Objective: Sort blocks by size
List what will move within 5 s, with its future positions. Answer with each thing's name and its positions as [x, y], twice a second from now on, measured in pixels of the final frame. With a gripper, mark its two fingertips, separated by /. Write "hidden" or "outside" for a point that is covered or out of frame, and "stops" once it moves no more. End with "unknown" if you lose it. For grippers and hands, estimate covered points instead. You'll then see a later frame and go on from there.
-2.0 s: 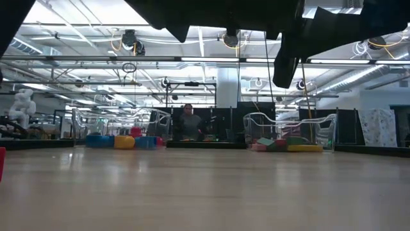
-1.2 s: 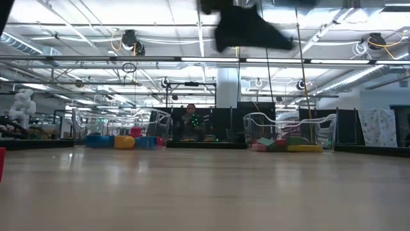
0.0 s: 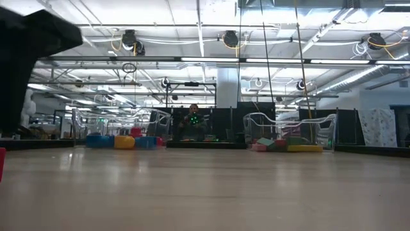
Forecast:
red block: [1, 164] [1, 164] [27, 169] [207, 57] [285, 6] [291, 0] [309, 1] hidden hidden hidden hidden
robot's left gripper: [24, 130]/outside [25, 169]/outside [48, 175]/[3, 185] [254, 64]/[248, 38] [289, 29]/outside [299, 12]/outside [302, 29]/outside [247, 76]/[251, 58] [201, 57]/[201, 43] [152, 61]/[144, 54] [105, 109]/[86, 112]

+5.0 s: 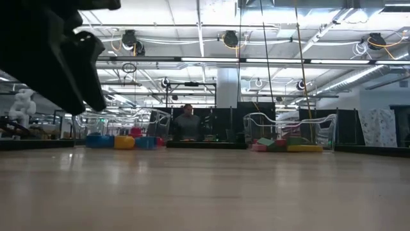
blue block: hidden hidden hidden hidden hidden [71, 117] [198, 78] [252, 57] [255, 49] [258, 47] [256, 50]
robot's left gripper: [105, 109]/[86, 112] [29, 127]/outside outside outside outside [136, 123]/[122, 105] [238, 101]/[237, 79] [264, 73]/[263, 44] [263, 73]/[261, 44] [270, 69]/[269, 41] [262, 78]/[260, 29]
robot's right gripper: outside outside outside outside outside outside [317, 30]/[289, 37] [286, 67]/[255, 55] [267, 64]/[245, 55] [259, 62]/[236, 51] [267, 28]/[261, 30]

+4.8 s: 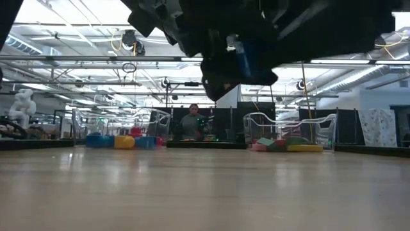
robot's left gripper: [272, 79]/[270, 39] [236, 18]/outside outside outside outside outside [119, 10]/[120, 3] [132, 7]/[132, 6] [153, 21]/[153, 21] [136, 37]/[136, 37] [123, 60]/[123, 60]
robot's right gripper: [257, 57]/[248, 54] outside outside outside outside outside outside outside [300, 5]/[300, 5] [296, 29]/[296, 29] [308, 44]/[308, 44]

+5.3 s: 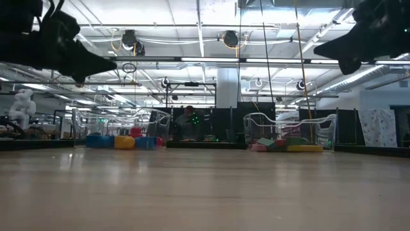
robot's left gripper: [118, 66]/[118, 66] [112, 70]/[112, 70] [108, 61]/[108, 61] [105, 59]/[104, 59] [101, 57]/[101, 57] [101, 62]/[101, 62] [102, 59]/[101, 59] stops
robot's right gripper: [313, 51]/[313, 51] [315, 57]/[315, 57] [316, 58]/[316, 58] [317, 59]/[317, 59] [327, 65]/[327, 65] [323, 67]/[323, 67] stops

